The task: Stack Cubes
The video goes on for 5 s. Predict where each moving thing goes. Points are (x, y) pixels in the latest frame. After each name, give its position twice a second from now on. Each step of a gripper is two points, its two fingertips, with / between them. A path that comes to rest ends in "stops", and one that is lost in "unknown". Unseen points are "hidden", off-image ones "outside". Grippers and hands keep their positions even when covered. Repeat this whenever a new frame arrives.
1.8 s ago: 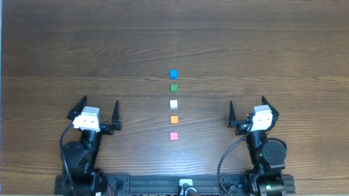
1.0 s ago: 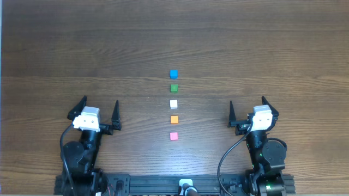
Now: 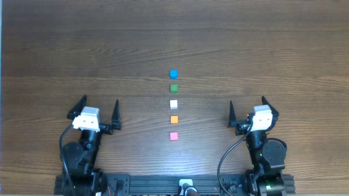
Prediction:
robot's left gripper: (87, 96)/(117, 101) (70, 96)/(106, 102) (108, 86)/(141, 99) (166, 120)/(194, 133) (174, 135)/(202, 140) (161, 132)/(189, 129) (159, 136)/(185, 133) (163, 137)/(188, 136) (164, 138)/(185, 138) (167, 139)/(183, 139) (169, 139)/(180, 139)

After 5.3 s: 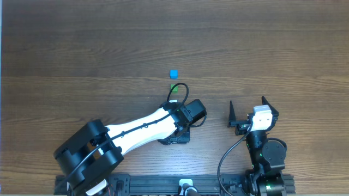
robot's left gripper: (170, 138)/(179, 138) (172, 138)/(177, 138) (170, 139)/(175, 139) (176, 116)/(181, 116) (169, 100)/(175, 100) (170, 100)/(176, 100) (173, 102)/(178, 102) stops

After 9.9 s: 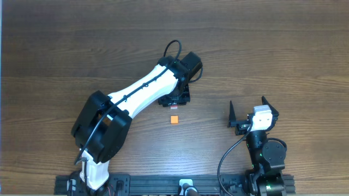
robot's left gripper: (170, 104)/(178, 103) (166, 106)/(182, 104) (167, 120)/(188, 120) (168, 125)/(187, 124) (167, 125)/(185, 124) (167, 122)/(183, 122) (169, 120)/(182, 120) (173, 120)/(178, 120) (173, 119)/(178, 119) (173, 107)/(178, 107) (169, 100)/(175, 100)

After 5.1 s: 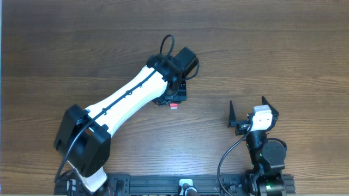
robot's left gripper: (169, 100)/(174, 99) (169, 100)/(174, 99) (171, 100)/(176, 100) (171, 102)/(176, 101) (172, 101)/(177, 101) (171, 101)/(177, 101) (171, 101)/(176, 101) (171, 101)/(176, 101) (171, 101)/(176, 101) (170, 101)/(178, 101) (162, 102)/(185, 100)

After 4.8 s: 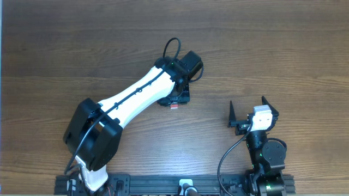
robot's left gripper: (168, 101)/(179, 100) (161, 100)/(186, 98) (132, 75)/(161, 72) (91, 61)/(127, 52) (37, 57)/(79, 46) (44, 82)/(82, 79) (71, 94)/(105, 96) (78, 93)/(110, 97) (81, 92)/(112, 96) (89, 97)/(117, 101) (89, 97)/(117, 101)

